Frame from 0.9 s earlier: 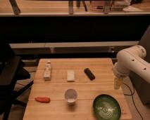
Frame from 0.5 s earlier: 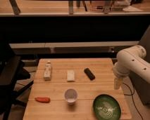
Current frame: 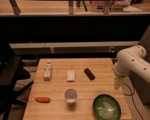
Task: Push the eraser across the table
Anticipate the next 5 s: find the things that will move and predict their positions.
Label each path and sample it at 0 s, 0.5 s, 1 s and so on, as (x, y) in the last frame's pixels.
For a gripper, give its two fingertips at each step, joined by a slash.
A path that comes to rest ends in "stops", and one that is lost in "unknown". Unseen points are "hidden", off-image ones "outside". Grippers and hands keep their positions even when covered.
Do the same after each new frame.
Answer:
robot's right gripper: (116, 87)/(112, 70) (116, 87)/(112, 70) (116, 87)/(112, 70) (114, 84)/(110, 68) (113, 81)/(108, 66) (111, 80)/(107, 65) (110, 79)/(106, 65) (110, 79)/(106, 65) (110, 79)/(105, 65) (109, 79)/(104, 66) (108, 78)/(104, 66)

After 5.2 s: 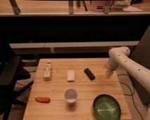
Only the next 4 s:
black eraser: (90, 74) (90, 74) (90, 74) (90, 74) (89, 74) (88, 74) (86, 73) (85, 73) (85, 73)
robot's right gripper: (107, 78)/(103, 67) (105, 75)/(103, 70) (102, 74)/(102, 73) (100, 74)/(100, 73) (95, 75)/(95, 74) (91, 75)/(91, 74) (88, 75)/(88, 74) (85, 75)/(85, 74) (83, 75)/(82, 74)

